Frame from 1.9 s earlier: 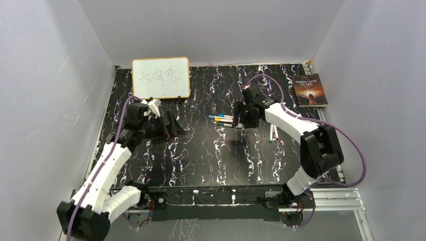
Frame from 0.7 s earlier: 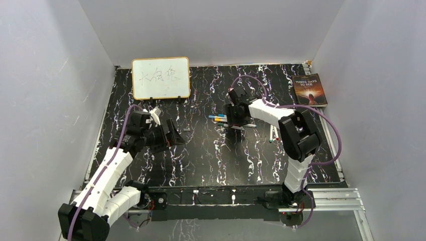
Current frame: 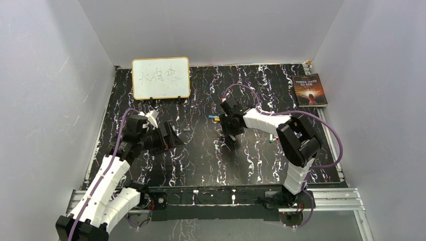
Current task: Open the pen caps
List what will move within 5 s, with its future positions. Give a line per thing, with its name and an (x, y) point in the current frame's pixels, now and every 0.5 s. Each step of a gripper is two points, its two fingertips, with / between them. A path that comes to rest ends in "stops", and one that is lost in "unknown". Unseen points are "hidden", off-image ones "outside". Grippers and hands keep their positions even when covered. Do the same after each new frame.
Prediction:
white marker with green tip: (228, 132) (225, 139) (222, 147) (218, 145) (208, 146) (197, 148) (190, 148) stops
green pen cap: hidden hidden hidden (217, 136) (205, 137) (193, 138) (186, 138) (186, 138) hidden hidden hidden
robot's left gripper: (168, 149)/(183, 143) (168, 152)/(183, 146) (168, 153)/(183, 146) (176, 149)/(188, 140) (184, 143)/(193, 132) (186, 142)/(194, 131) (188, 141)/(194, 132) (189, 140)/(192, 136) (189, 141)/(190, 140) stops
robot's right gripper: (225, 136)/(233, 135) (227, 139)/(230, 138) (223, 151)/(226, 151) (221, 152)/(223, 152) (211, 153)/(214, 153) (197, 155)/(199, 155) (192, 155)/(194, 154) (191, 155)/(193, 155) (191, 157)/(193, 157) (187, 158)/(196, 157) (185, 158)/(194, 156)

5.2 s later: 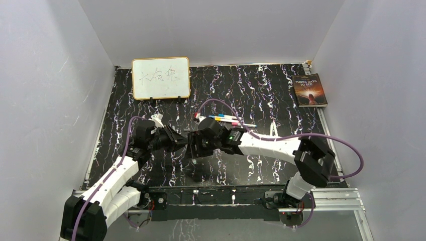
white marker with green tip: (190, 150) (190, 152) (191, 152) (191, 152) (193, 153) (197, 153) (198, 150) (203, 146) (208, 151) (210, 167) hidden
robot's left gripper: (189, 142)/(190, 141) (188, 144)/(192, 139) (189, 142)/(191, 139) (190, 142)/(191, 141) (191, 142)/(192, 141) (194, 140)/(195, 139) (194, 140)/(195, 139) (196, 138)/(197, 136) (202, 132)/(203, 130) (186, 110)/(187, 108) (184, 115)/(185, 113)
robot's right gripper: (185, 158)/(194, 156) (187, 156)/(189, 156) (189, 157)/(191, 157) (189, 158)/(191, 157) (191, 159)/(193, 158) (194, 157)/(196, 157) (194, 157)/(196, 157) (196, 155)/(198, 154) (202, 148)/(205, 148) (206, 170)/(208, 170) (217, 167)/(219, 167)

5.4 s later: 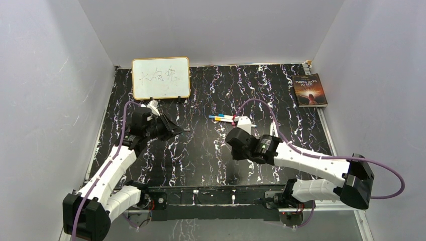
green pen cap: hidden hidden hidden hidden hidden hidden hidden hidden hidden (178, 138) (186, 133)
robot's right gripper: (233, 152)/(236, 152) (248, 137)/(251, 138) (258, 124)/(260, 124) (265, 121)/(268, 121) (269, 125)/(272, 125) (271, 132)/(274, 132) (269, 133)/(275, 133) (266, 126)/(276, 127) (257, 121)/(272, 122) (250, 121)/(263, 122) (241, 117)/(252, 118)

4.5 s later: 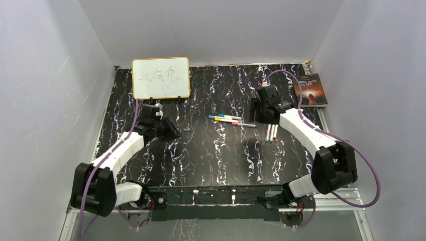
green pen cap: (178, 138) (186, 133) stops
white marker with pink cap: (244, 125) (244, 125) (244, 125) (244, 127) (245, 131) (246, 132) (246, 132) (247, 132) (253, 136) stops
robot's right gripper: (252, 120)/(266, 121) (243, 119)/(255, 120) (238, 117)/(247, 118) (235, 121)/(242, 121) (234, 128)/(243, 128) (244, 123)/(253, 123) (248, 123)/(255, 123) (251, 129)/(257, 129) (255, 132)/(258, 132) (246, 139)/(249, 139) (248, 136)/(253, 136)

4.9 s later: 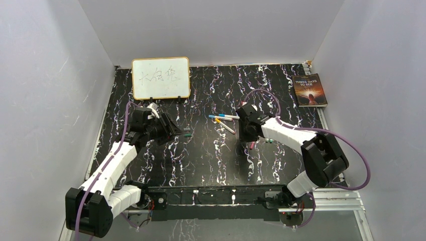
white marker with pink cap: (254, 138) (254, 138) (253, 138) (249, 131) (248, 125) (251, 125) (252, 125) (251, 125) (251, 125) (238, 128) (223, 132)
robot's right gripper: (242, 140)/(247, 140) (252, 139)/(257, 139) (254, 143)/(258, 143) (256, 146)/(258, 146) (245, 134)/(247, 134) (232, 117)/(236, 117) (244, 115)/(252, 116) (250, 124)/(258, 124) (250, 127)/(257, 127) (246, 130)/(248, 130) (240, 131)/(242, 131)

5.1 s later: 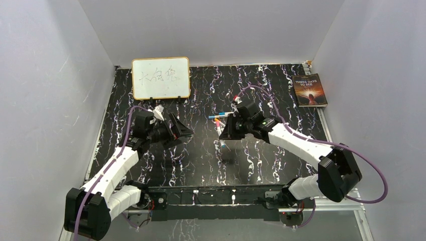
white marker with pink cap: (220, 133) (199, 146) (193, 148) (189, 148) (188, 150) (188, 151) (188, 152) (190, 155) (194, 155) (206, 166) (213, 172)
robot's left gripper: (181, 141)/(193, 132) (184, 142)/(194, 132) (185, 141)/(194, 133) (188, 140)/(190, 137) (189, 140)/(190, 138) (189, 141)/(190, 140) (189, 141)/(190, 140) (191, 141)/(193, 140) (192, 125)/(193, 123) (187, 119)/(188, 118) (178, 132)/(180, 131)
robot's right gripper: (220, 138)/(222, 138) (198, 148)/(200, 148) (188, 151)/(190, 151) (189, 150)/(191, 150) (186, 151)/(193, 150) (182, 151)/(187, 150) (183, 152)/(185, 152) (186, 152)/(188, 152) (189, 171)/(191, 171) (201, 171)/(203, 171) (236, 145)/(238, 145)

